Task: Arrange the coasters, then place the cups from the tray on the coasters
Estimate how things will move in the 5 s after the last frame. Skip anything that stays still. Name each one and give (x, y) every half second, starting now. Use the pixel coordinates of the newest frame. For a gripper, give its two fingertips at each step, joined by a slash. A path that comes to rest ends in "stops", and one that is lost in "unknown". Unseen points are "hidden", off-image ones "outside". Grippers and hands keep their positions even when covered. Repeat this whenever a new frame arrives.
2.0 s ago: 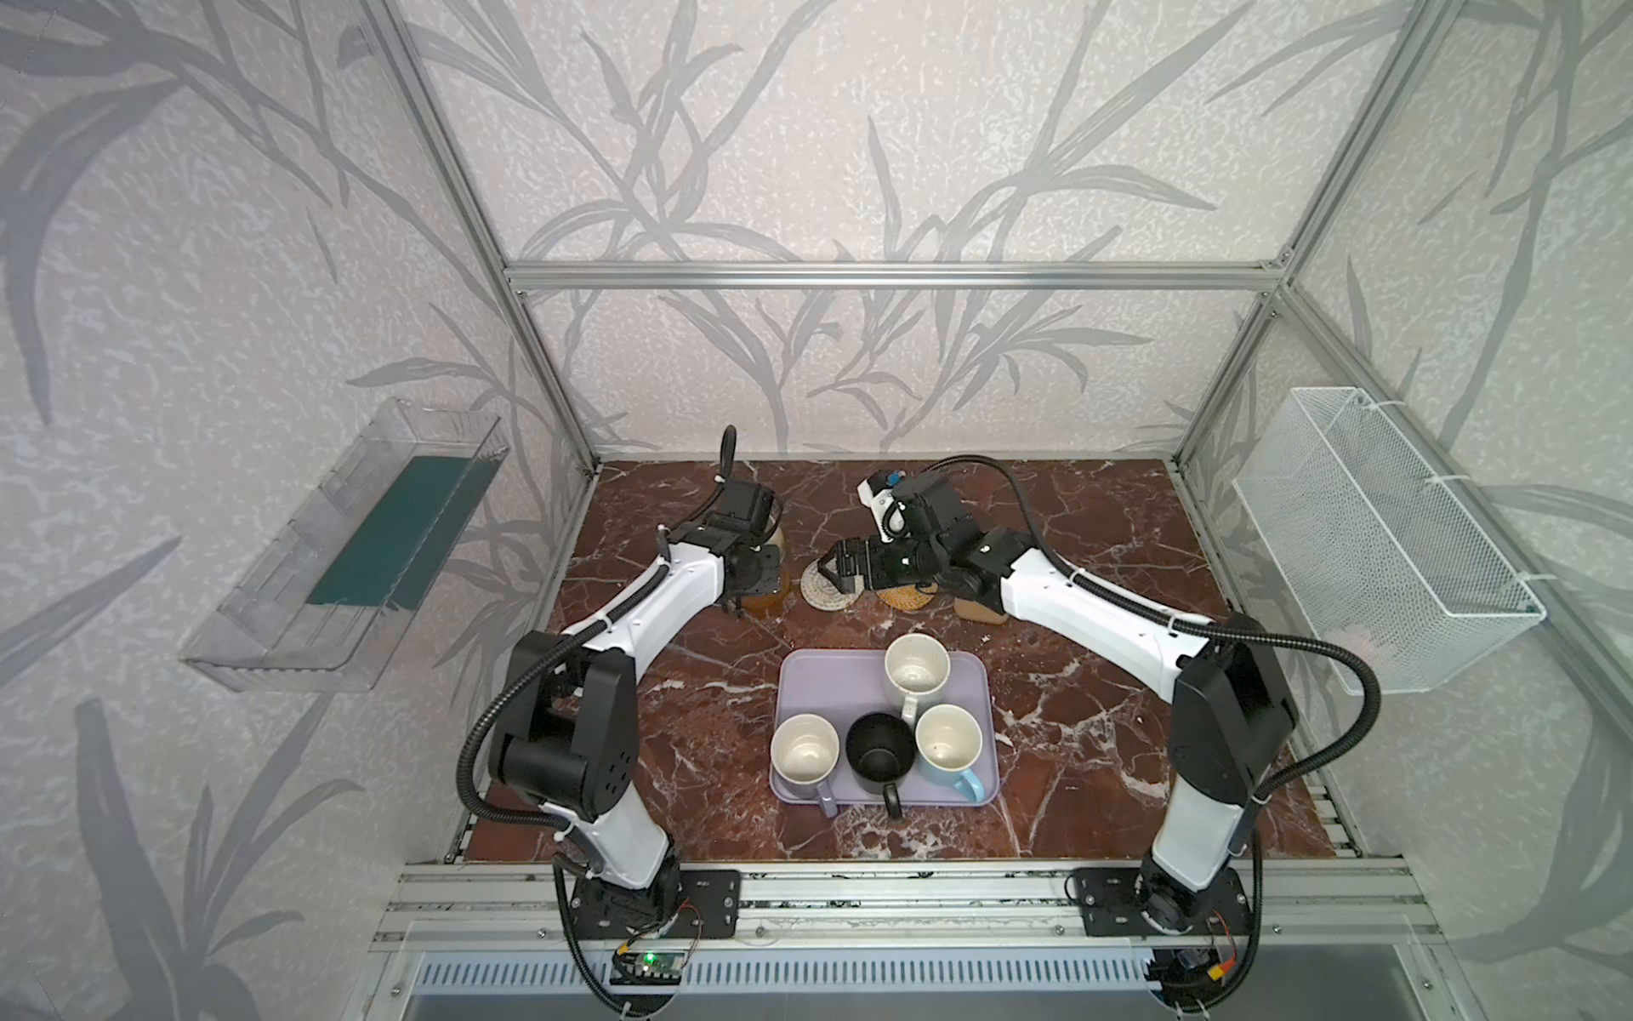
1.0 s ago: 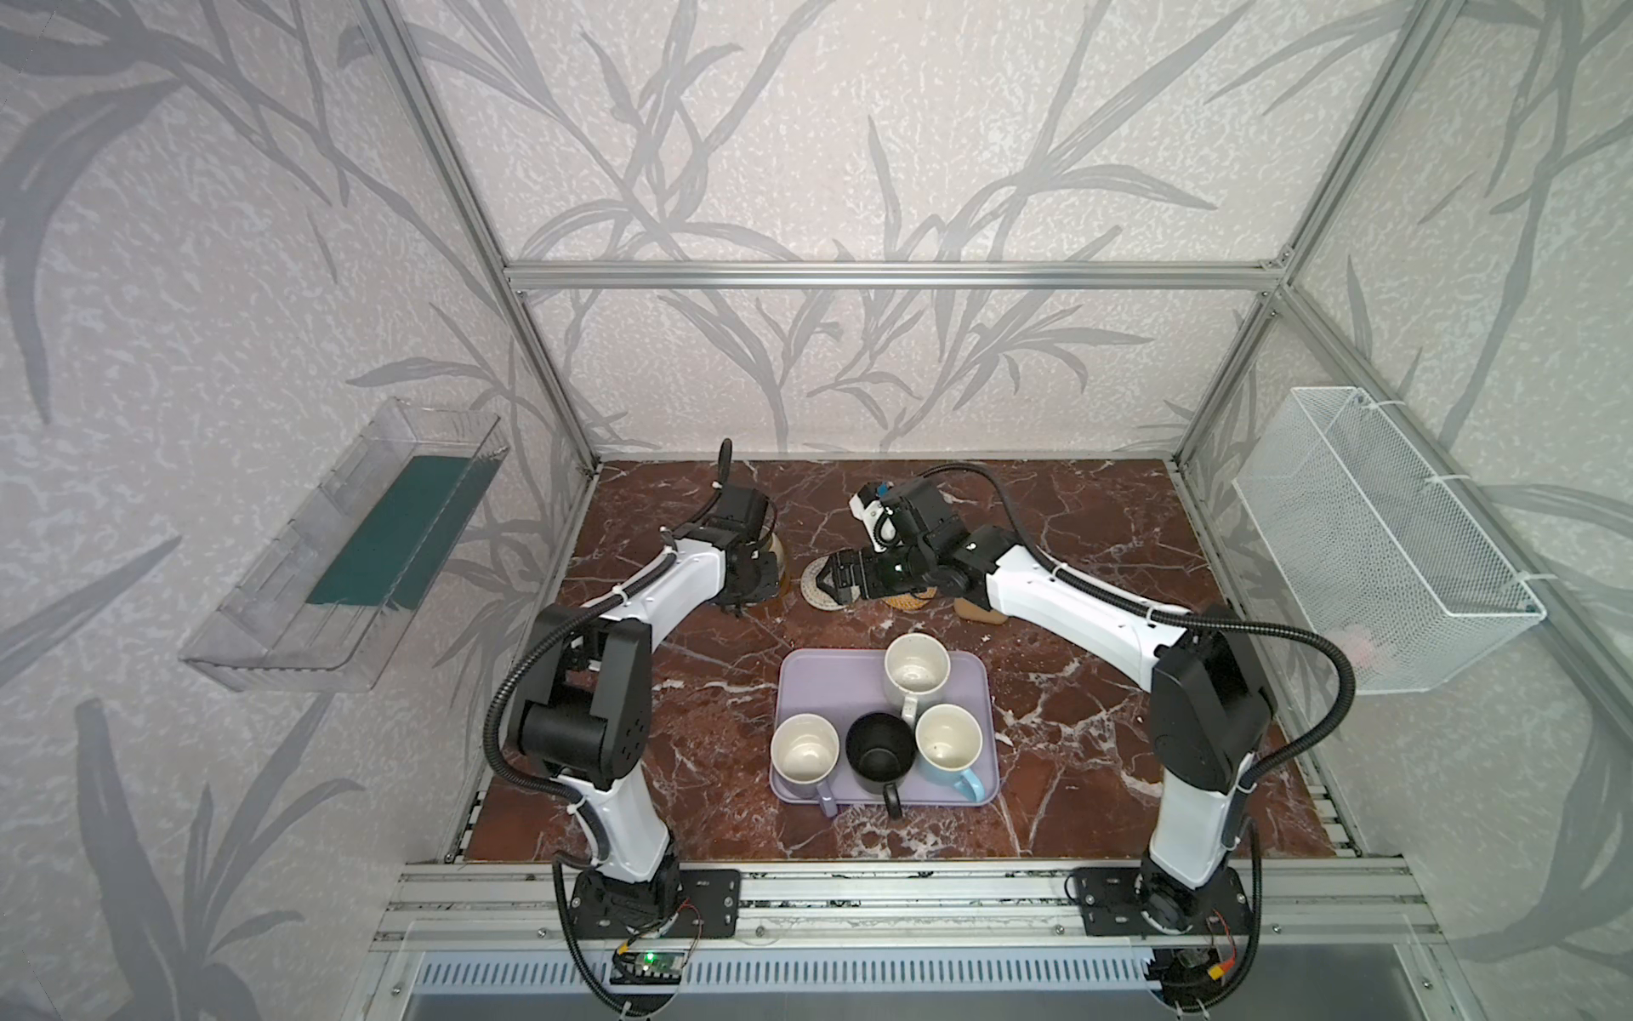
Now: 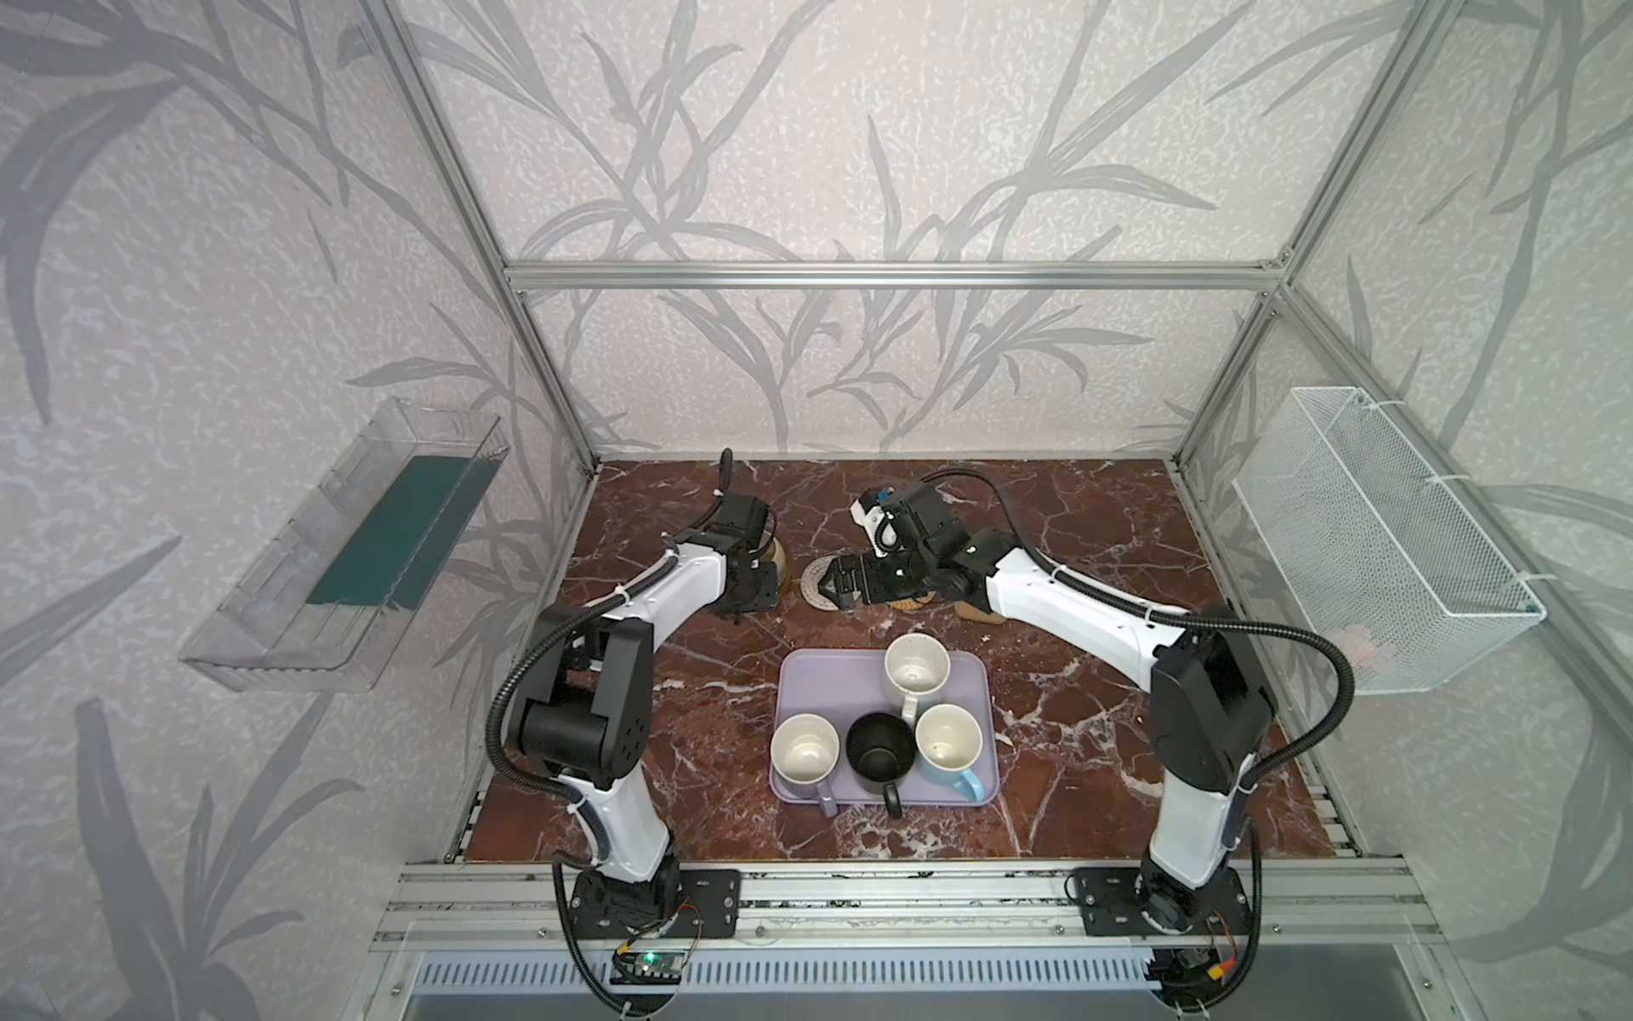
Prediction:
robot's left gripper: (737, 601)/(768, 598) (712, 592)/(774, 582) (728, 592)/(790, 573) (784, 653)/(845, 638) (793, 671)/(853, 656) (794, 670)/(854, 655) (792, 673)/(852, 658) (790, 672)/(850, 657) (789, 671)/(850, 656) (794, 663)/(853, 647) (803, 662)/(857, 641)
robot's right gripper: (820, 588)/(872, 579) (855, 595)/(912, 582) (904, 653)/(968, 636) (903, 696)/(960, 680) (901, 702)/(948, 689) (902, 703)/(942, 691) (909, 698)/(937, 689) (917, 694)/(934, 688) (919, 693)/(932, 689) (918, 690)/(930, 685) (917, 676)/(930, 672)

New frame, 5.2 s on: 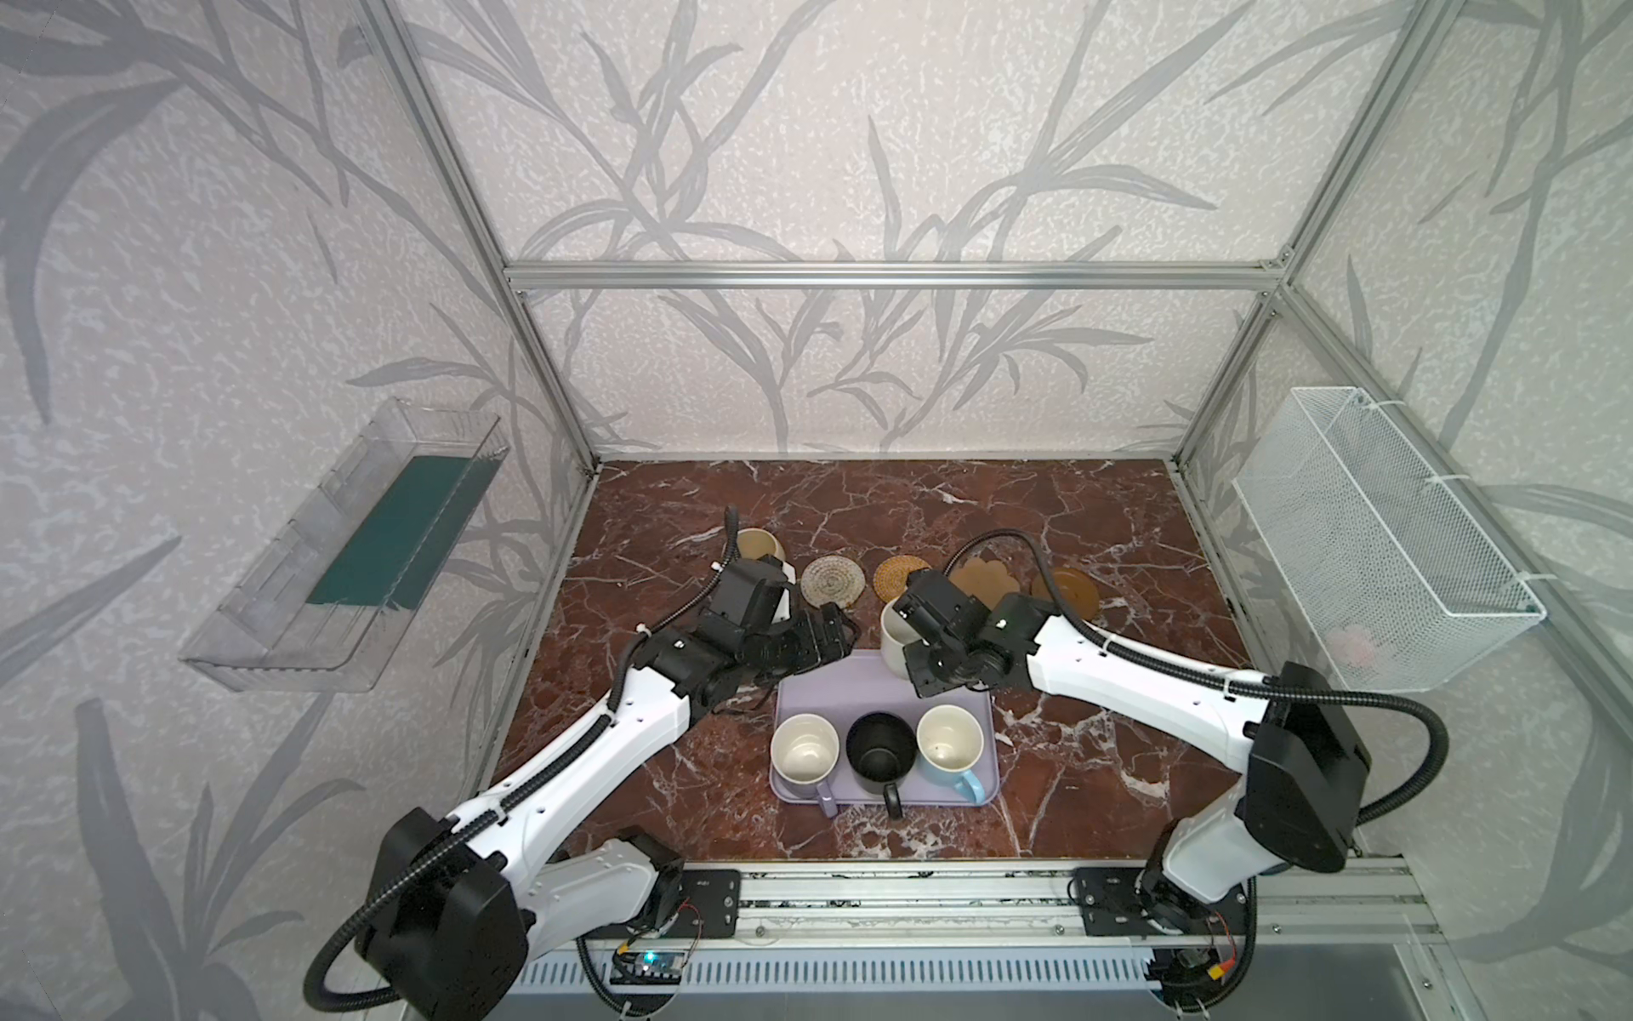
white mug: (911, 636) (890, 577) hidden hidden hidden hidden hidden hidden hidden (832, 562) (832, 562)
robot's left gripper: (806, 656)/(860, 633) (795, 610)/(844, 582) (765, 586)/(812, 554) (740, 580)/(787, 546) (730, 583)/(774, 548) (729, 593)/(774, 558) (731, 595)/(776, 559) (730, 596)/(775, 559) (726, 620)/(774, 582) (745, 665)/(806, 639) (750, 727)/(817, 707)
robot's right gripper: (920, 667)/(933, 663) (897, 610)/(911, 607) (861, 591)/(874, 588) (837, 579)/(849, 577) (828, 569)/(840, 569) (828, 582)/(841, 581) (828, 586)/(839, 585) (818, 596)/(850, 595) (809, 585)/(873, 583) (841, 592)/(904, 580) (874, 646)/(932, 625)

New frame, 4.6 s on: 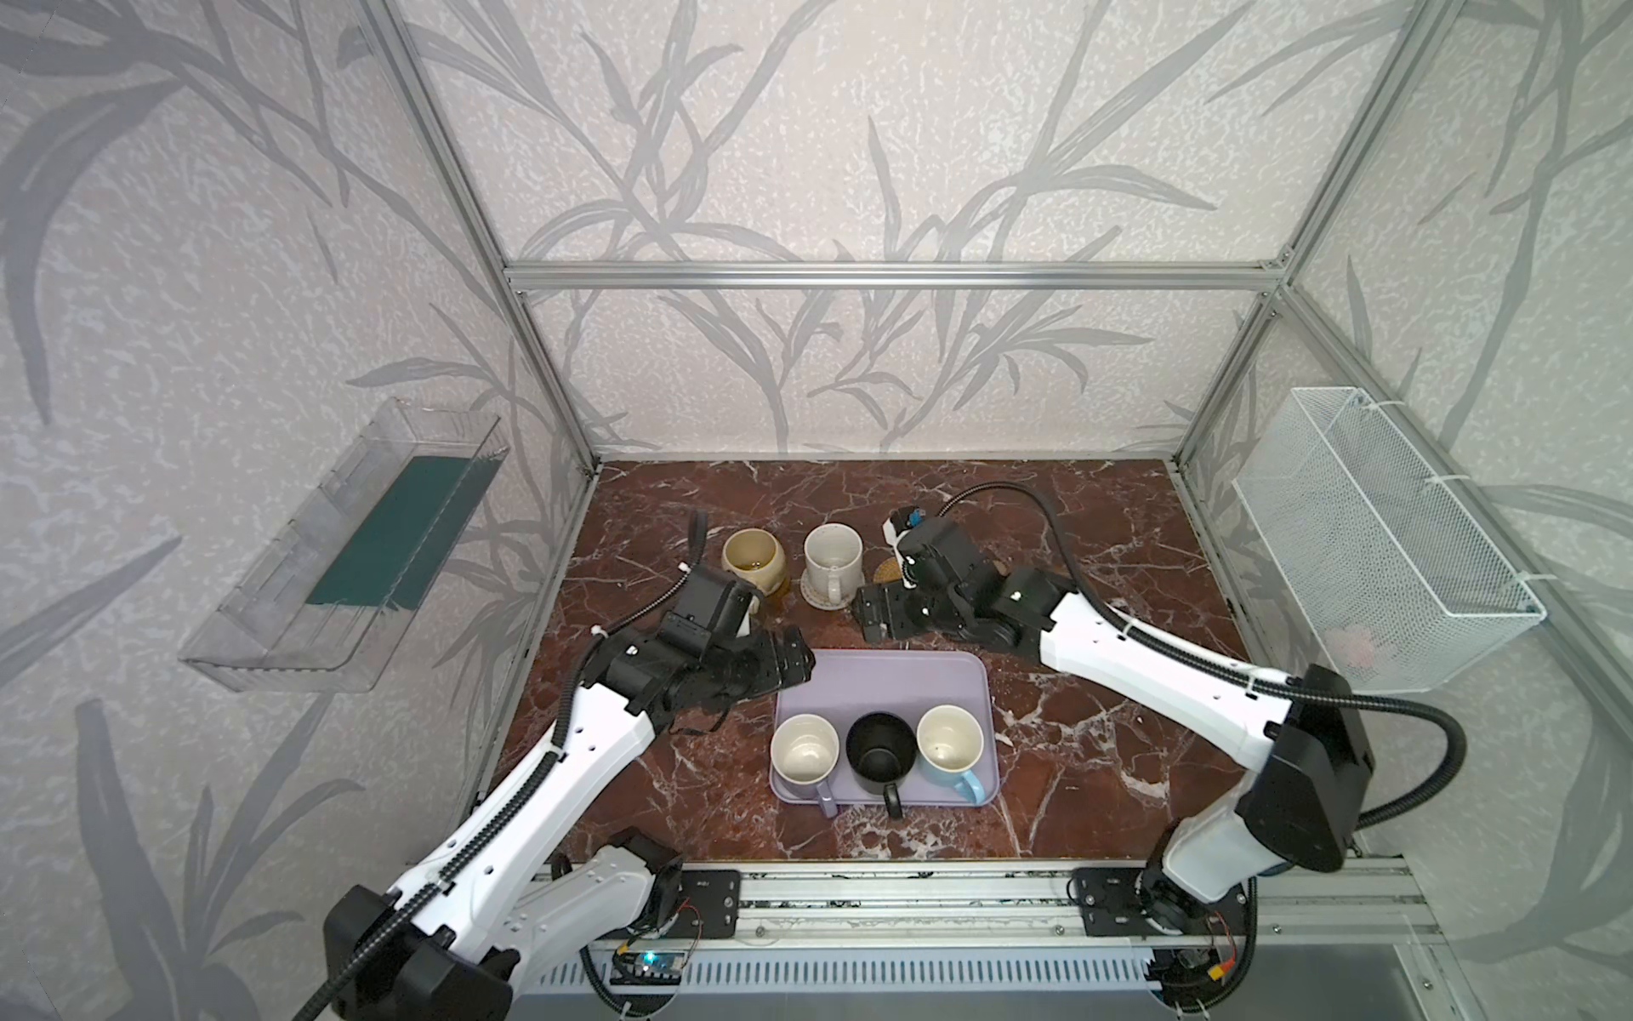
robot's left gripper: (749, 683)/(813, 660) (750, 740)/(819, 723) (758, 787)/(828, 771) (774, 791)/(845, 779) (783, 797)/(827, 789) (788, 791)/(816, 787) (789, 789)/(807, 787) (794, 783)/(805, 782) (788, 778)/(799, 777) (779, 745)/(790, 745) (792, 693)/(803, 693)
robot's right gripper: (853, 608)/(915, 593) (874, 647)/(933, 625) (888, 666)/(946, 644) (896, 669)/(953, 647) (895, 671)/(952, 650) (888, 674)/(941, 652) (888, 675)/(941, 654) (888, 680)/(941, 661) (879, 692)/(926, 670) (868, 686)/(911, 663) (870, 671)/(915, 649)

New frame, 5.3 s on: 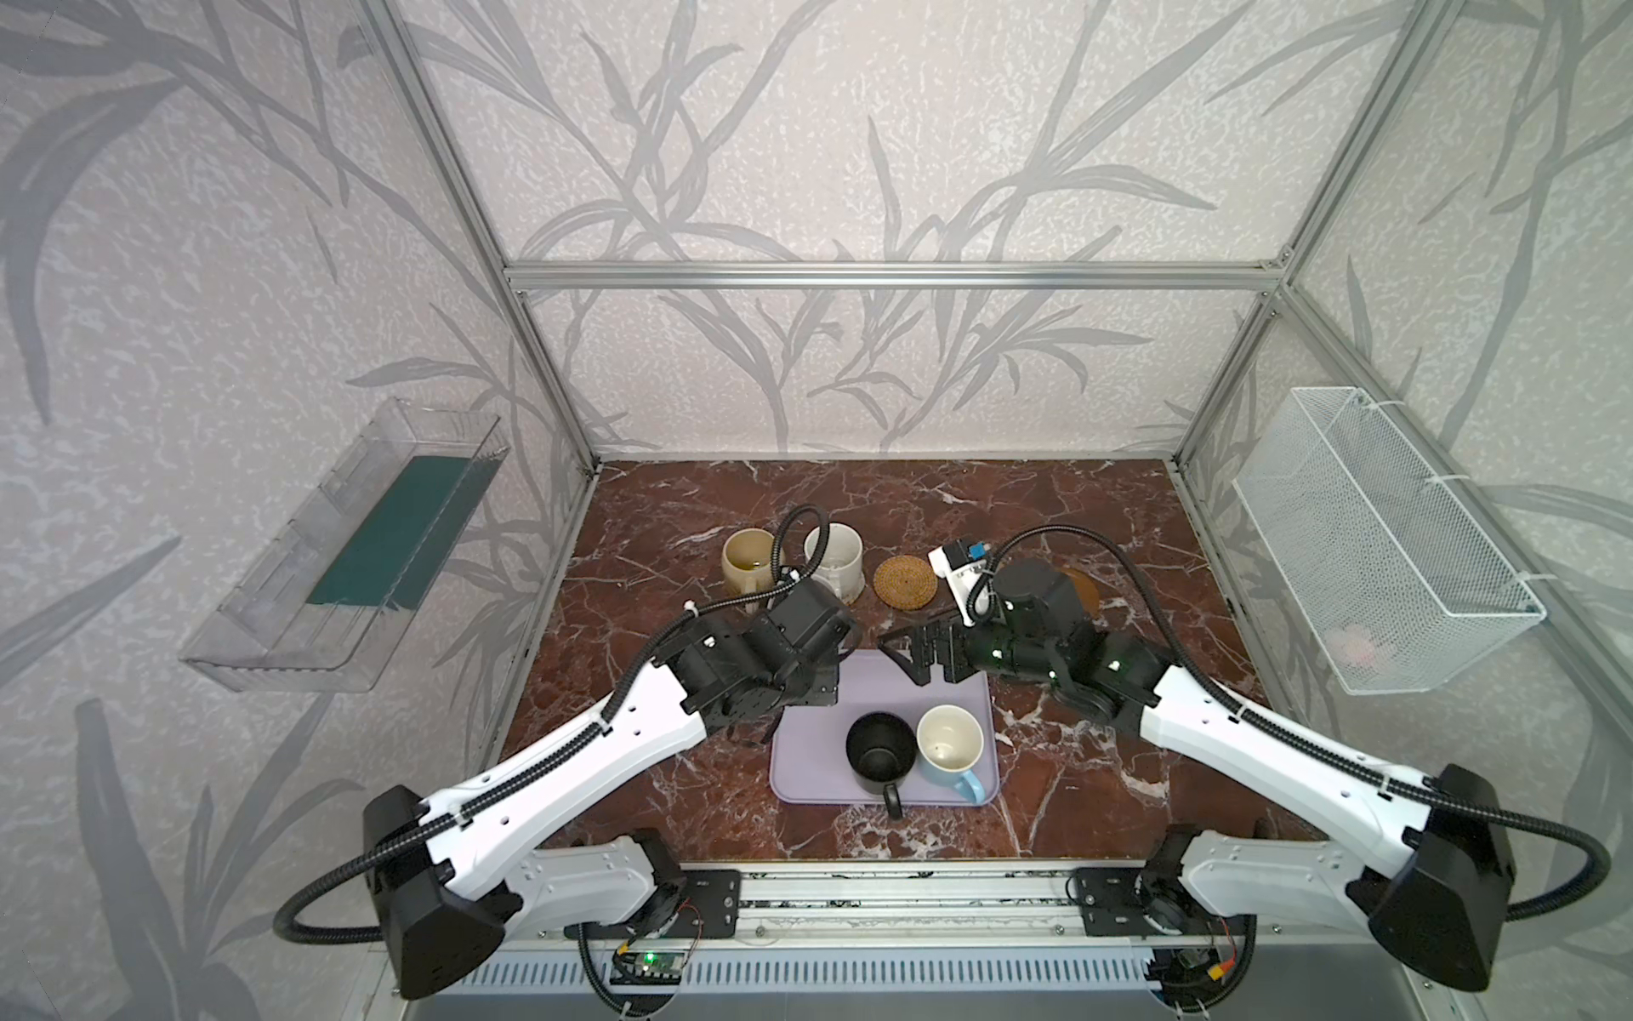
robot's left gripper: (806, 669)/(817, 669) (848, 631)/(858, 632) (881, 597)/(891, 598) (902, 585)/(911, 586) (905, 591)/(914, 591) (902, 591)/(911, 591) (902, 592)/(911, 592) (904, 593)/(912, 593) (896, 599)/(919, 599) (891, 600)/(922, 599) (879, 569)/(943, 562)
robot's right gripper: (880, 641)/(928, 623) (921, 592)/(970, 588) (959, 567)/(1005, 574) (966, 565)/(1011, 578) (971, 570)/(1015, 585) (971, 573)/(1014, 590) (971, 584)/(1012, 602) (972, 585)/(1014, 602) (972, 585)/(1014, 603) (973, 595)/(1014, 611) (980, 623)/(1025, 625)

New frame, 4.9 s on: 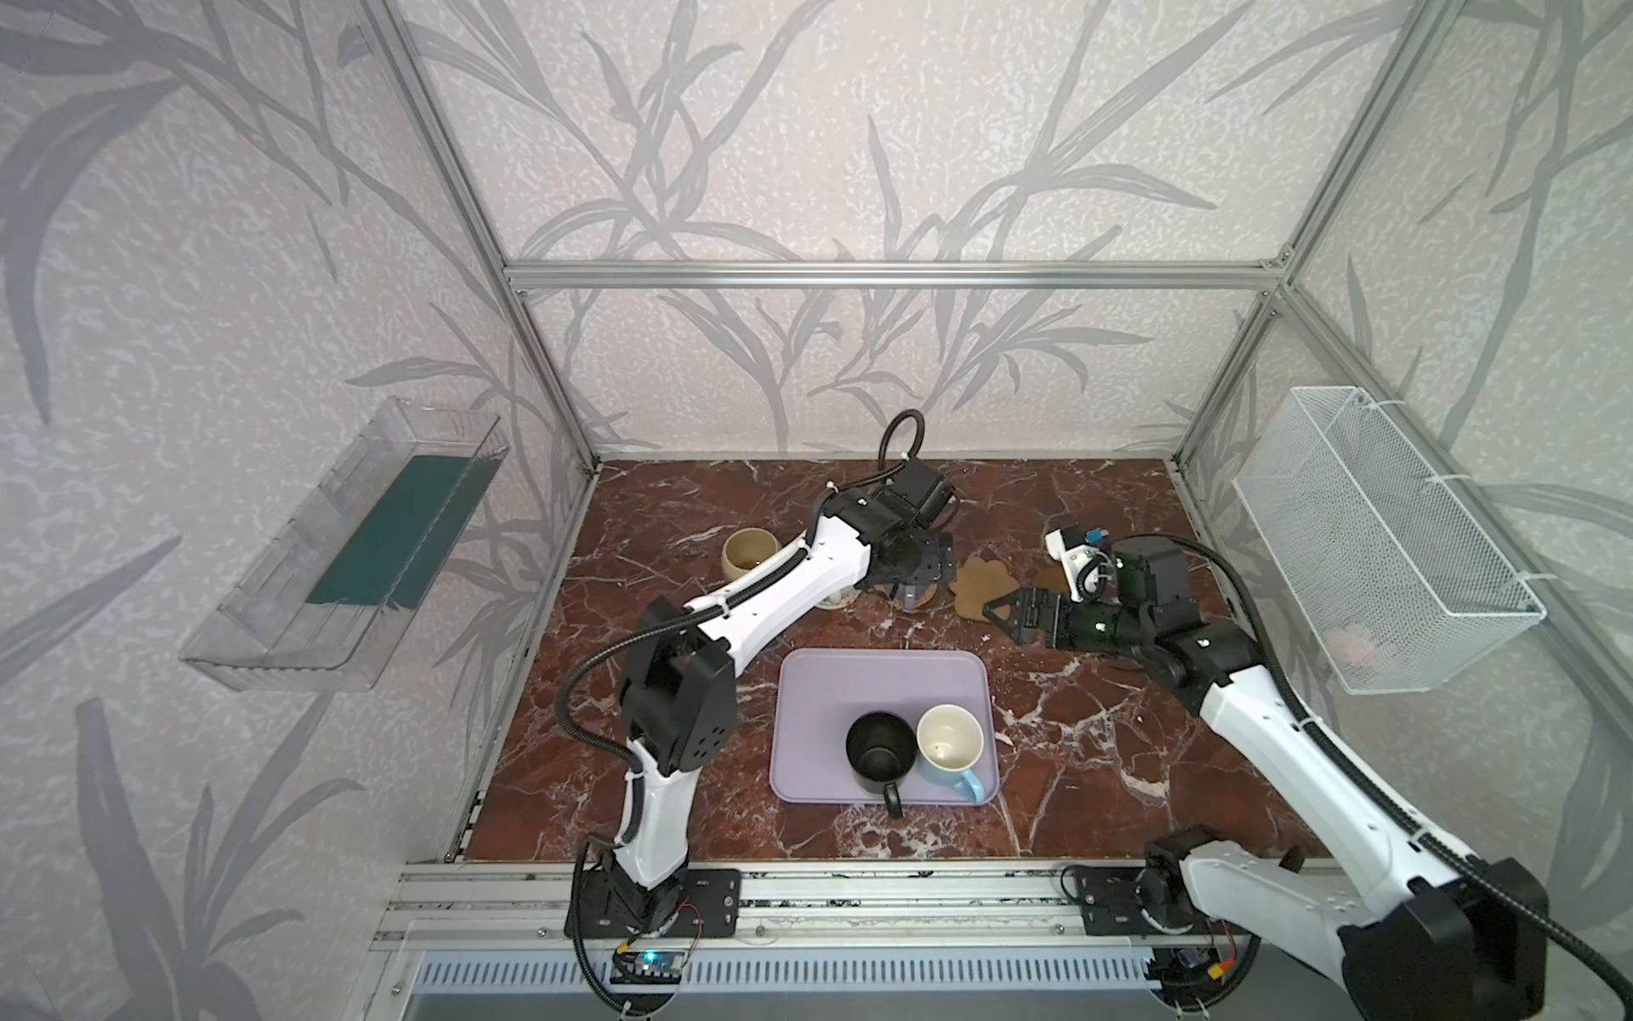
black mug: (880, 753) (880, 753) (880, 753) (880, 753) (880, 753) (880, 753) (875, 748) (875, 743) (871, 738) (862, 733) (866, 724)
robot's left gripper: (881, 572)/(942, 567) (860, 573)/(927, 564) (820, 627)/(881, 617) (803, 684)/(861, 667) (796, 704)/(852, 683) (792, 720)/(845, 694) (780, 718)/(832, 689) (777, 722)/(828, 693) (778, 722)/(828, 694) (761, 705)/(813, 679) (775, 689)/(821, 666)
robot's right gripper: (983, 612)/(1026, 617) (936, 697)/(985, 668) (903, 769)/(940, 729) (895, 801)/(924, 769) (885, 822)/(913, 795) (879, 821)/(905, 799) (875, 802)/(896, 787) (882, 794)/(899, 782) (883, 788)/(897, 779) (876, 779)/(886, 772) (883, 770)/(892, 761)

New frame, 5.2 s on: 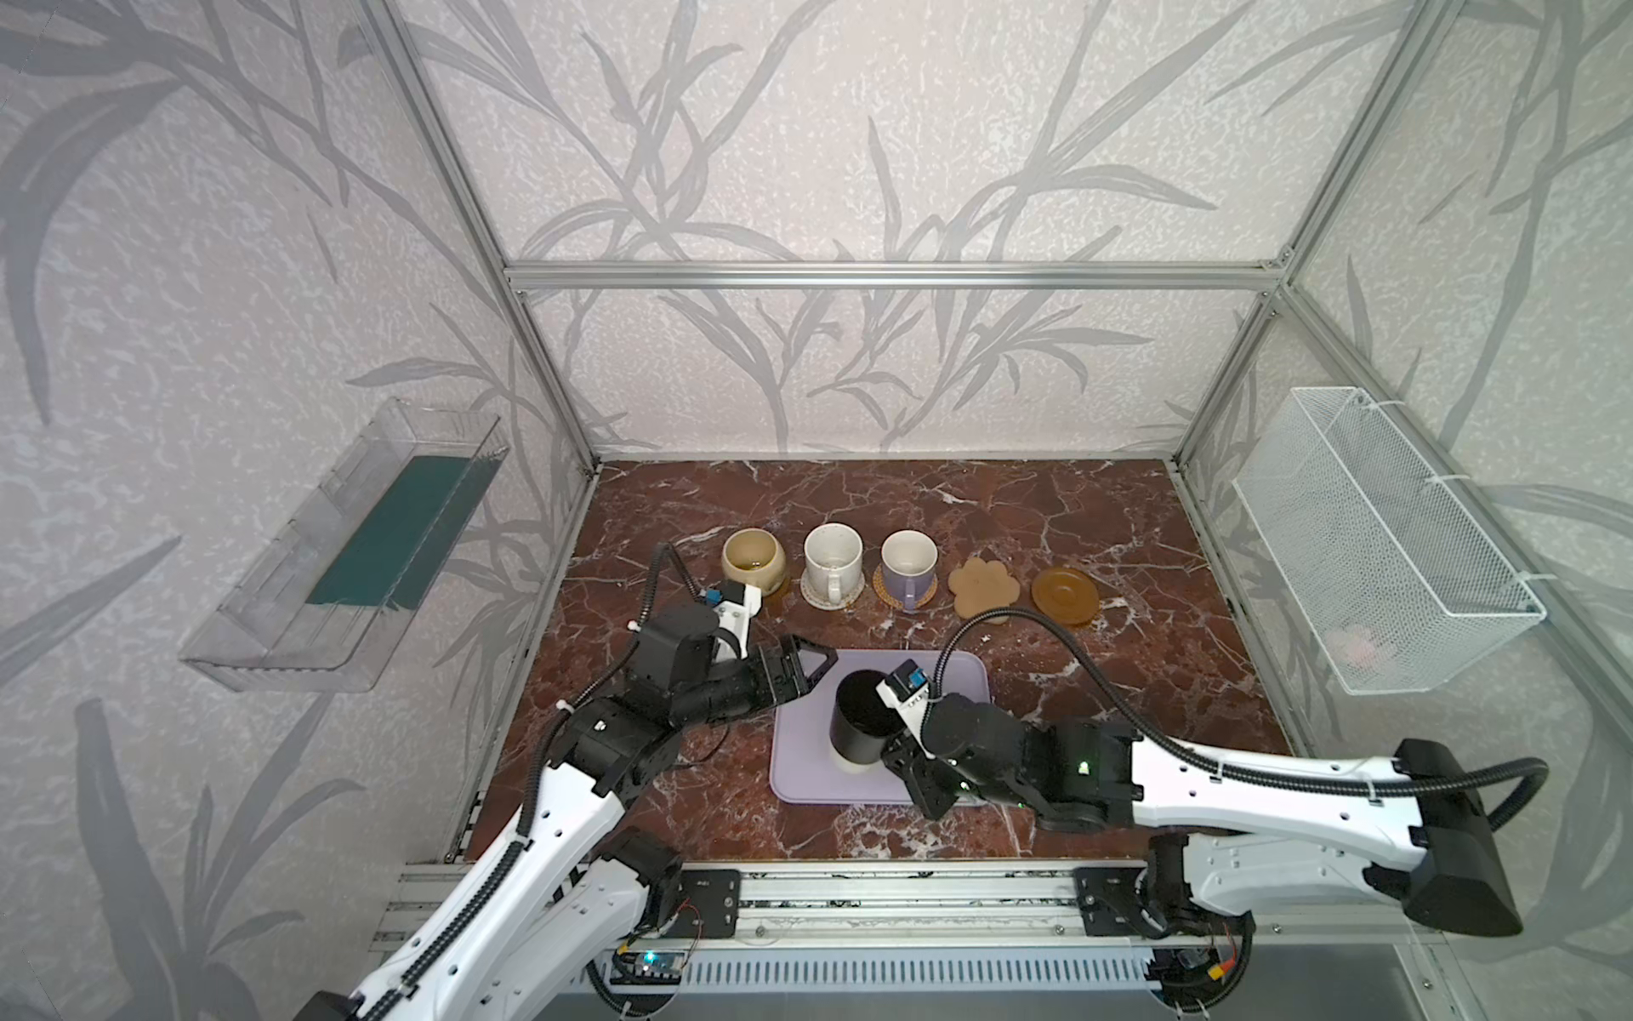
black mug: (867, 720) (896, 688) (934, 653) (970, 615) (999, 582) (1001, 567) stops
robot's left gripper: (792, 674)/(834, 655) (812, 652)/(848, 639) (847, 642)/(887, 637) (876, 617)/(922, 616) (888, 582)/(940, 576) (905, 577)/(957, 565) stops
robot's right gripper: (885, 758)/(894, 750) (906, 724)/(915, 717) (946, 689)/(954, 685) (982, 653)/(992, 650) (1004, 617)/(1015, 616) (1006, 594)/(1017, 593) (997, 583)/(1008, 582) (993, 585)/(1004, 585) (990, 592)/(1001, 592) (989, 606)/(1004, 605) (966, 617)/(1027, 616)

